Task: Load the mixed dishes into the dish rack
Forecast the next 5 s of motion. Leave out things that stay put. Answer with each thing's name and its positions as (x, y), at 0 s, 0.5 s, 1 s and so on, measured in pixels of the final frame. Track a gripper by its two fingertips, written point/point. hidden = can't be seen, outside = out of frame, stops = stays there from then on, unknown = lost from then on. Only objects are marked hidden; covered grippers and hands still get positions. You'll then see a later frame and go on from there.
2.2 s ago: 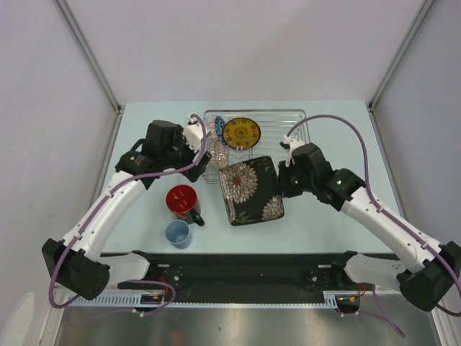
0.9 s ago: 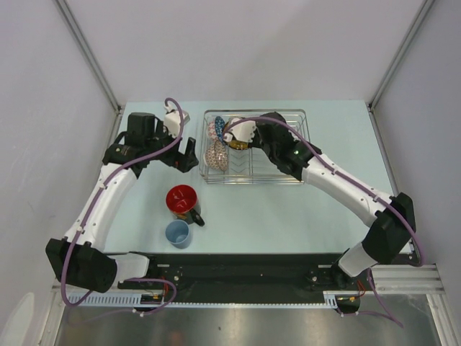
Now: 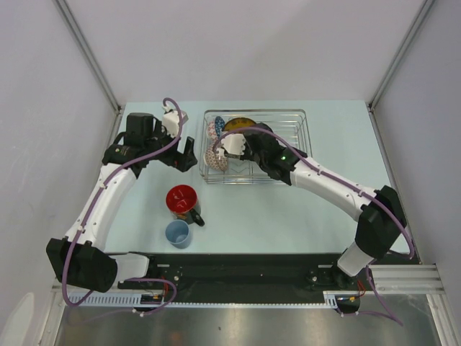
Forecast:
black floral square plate: (249, 149) (249, 149) (249, 149) (249, 150) (249, 151) (249, 151) (249, 151) (249, 151) (247, 153) (245, 160) (244, 161)
robot's left gripper: (176, 150)/(196, 161) (175, 150)/(195, 161) (174, 150)/(195, 161) (174, 150)/(194, 161) (173, 150)/(194, 161) (163, 151)/(184, 162) (157, 157)/(178, 168) (159, 161)/(180, 171) (158, 160)/(180, 170) (158, 159)/(180, 170) (156, 155)/(178, 166)
robot's right gripper: (260, 138)/(260, 138) (254, 138)/(254, 138) (249, 138)/(250, 134) (245, 143)/(247, 130) (241, 147)/(248, 128) (239, 159)/(256, 137) (303, 133)/(331, 131) (307, 153)/(316, 153) (307, 167)/(314, 167) (299, 187)/(309, 187) (294, 180)/(320, 181)

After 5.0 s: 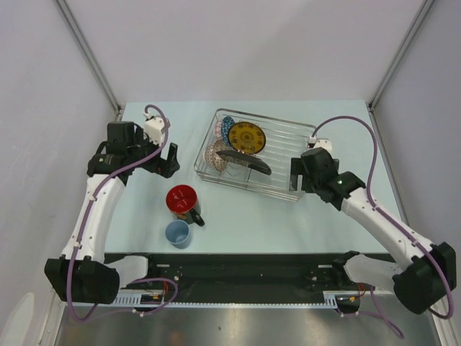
black skull mug with red interior: (184, 204) (184, 204) (184, 204) (184, 204) (184, 205) (184, 205) (186, 207) (190, 197) (202, 127) (251, 101) (229, 100)
robot's left gripper: (157, 156)/(179, 166) (150, 151)/(174, 162) (142, 162)/(168, 174) (145, 170)/(169, 182) (144, 170)/(168, 181) (144, 170)/(168, 181) (144, 169)/(168, 181) (133, 143)/(162, 153) (123, 102)/(155, 114) (203, 137)/(207, 145) (214, 139)/(215, 149)
robot's right gripper: (294, 182)/(321, 182) (267, 163)/(287, 161) (207, 213)/(227, 201) (187, 201)/(206, 189) (192, 194)/(208, 185) (189, 200)/(200, 194) (194, 197)/(196, 195) (197, 190)/(199, 189) (231, 106)/(234, 106) (258, 97)/(259, 99) (232, 96)/(232, 98)

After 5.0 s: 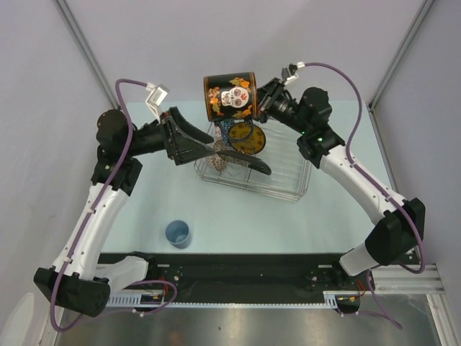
black skull mug with red interior: (230, 99) (212, 101) (203, 102) (202, 101) (202, 100) (202, 98) (202, 98) (199, 99) (198, 97) (216, 91) (280, 109)
robot's left gripper: (214, 139)/(215, 149) (216, 131)/(220, 138) (215, 127)/(219, 132) (218, 139)/(221, 144) (215, 135)/(218, 139) (213, 132)/(213, 133) (210, 132)/(211, 132) (208, 134)/(209, 134) (206, 132)/(207, 132) (220, 124)/(221, 125) (269, 132)/(271, 134)
robot's right gripper: (232, 96)/(232, 98) (209, 101)/(209, 102) (198, 100)/(198, 101) (198, 98)/(197, 100) (197, 98)/(197, 100) (198, 96)/(197, 98) (197, 98)/(197, 99) (201, 94)/(198, 100) (236, 83)/(233, 96) (295, 96)/(297, 108) (340, 150)/(347, 156)

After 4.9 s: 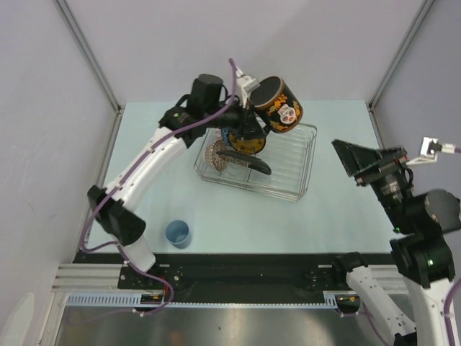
black skull mug with red interior: (277, 105) (289, 121) (296, 128) (295, 135) (295, 142) (293, 146) stops
robot's left gripper: (263, 132)/(266, 134) (274, 137)/(277, 140) (282, 145)/(284, 148) (278, 147)/(280, 150) (277, 157)/(279, 159) (276, 158)/(278, 161) (276, 153)/(283, 163) (276, 142)/(289, 160) (279, 111)/(295, 132) (254, 103)/(273, 126) (210, 107)/(233, 132)
robot's right gripper: (334, 138)/(341, 144) (343, 172)/(354, 182) (341, 179)/(355, 190) (341, 180)/(356, 190) (342, 181)/(356, 192) (342, 182)/(357, 193) (344, 183)/(358, 194) (345, 184)/(359, 195) (344, 192)/(362, 204) (334, 198)/(355, 211) (331, 204)/(352, 215)

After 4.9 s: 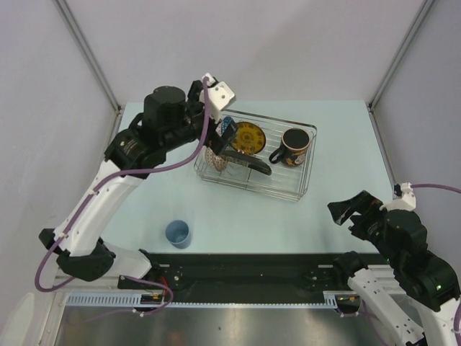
light blue cup: (178, 234) (178, 234) (178, 234) (178, 234) (178, 234) (178, 234) (178, 234) (181, 235) (196, 221) (237, 201) (254, 191)
robot's left gripper: (216, 107)/(237, 133) (185, 125)/(210, 148) (162, 138)/(188, 158) (140, 156)/(168, 172) (121, 170)/(150, 182) (126, 168)/(154, 180) (126, 165)/(155, 177) (127, 164)/(156, 175) (139, 146)/(166, 160) (186, 151)/(204, 171) (225, 163)/(222, 181)
robot's right gripper: (330, 204)/(351, 215) (329, 206)/(352, 216) (320, 203)/(343, 211) (243, 209)/(267, 198) (202, 222)/(223, 206) (177, 229)/(195, 212) (176, 235)/(193, 219) (183, 234)/(191, 226) (203, 223)/(205, 221) (239, 186)/(241, 184) (255, 188)/(256, 187)

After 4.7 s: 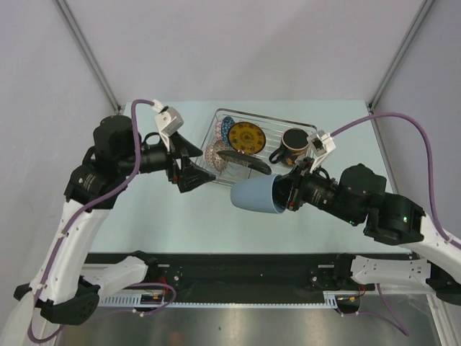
light blue cup: (258, 194) (252, 189) (246, 185) (232, 176) (224, 171) (221, 168) (223, 167) (225, 161) (245, 153) (274, 143) hidden
robot's left gripper: (203, 153)/(216, 175) (229, 172)/(220, 188) (231, 174)/(222, 188) (233, 173)/(225, 186) (233, 169)/(229, 181) (231, 166)/(228, 176) (231, 166)/(228, 175) (232, 166)/(230, 172) (225, 153)/(226, 160) (261, 132)/(272, 151) (282, 150)/(289, 171)
robot's right gripper: (258, 185)/(260, 184) (253, 181)/(255, 181) (244, 180)/(245, 179) (230, 171)/(230, 171) (222, 164)/(222, 164) (219, 161)/(220, 161) (221, 162)/(222, 162) (230, 163)/(235, 162) (255, 162)/(265, 164) (346, 187)/(350, 189) (342, 198)/(349, 203)

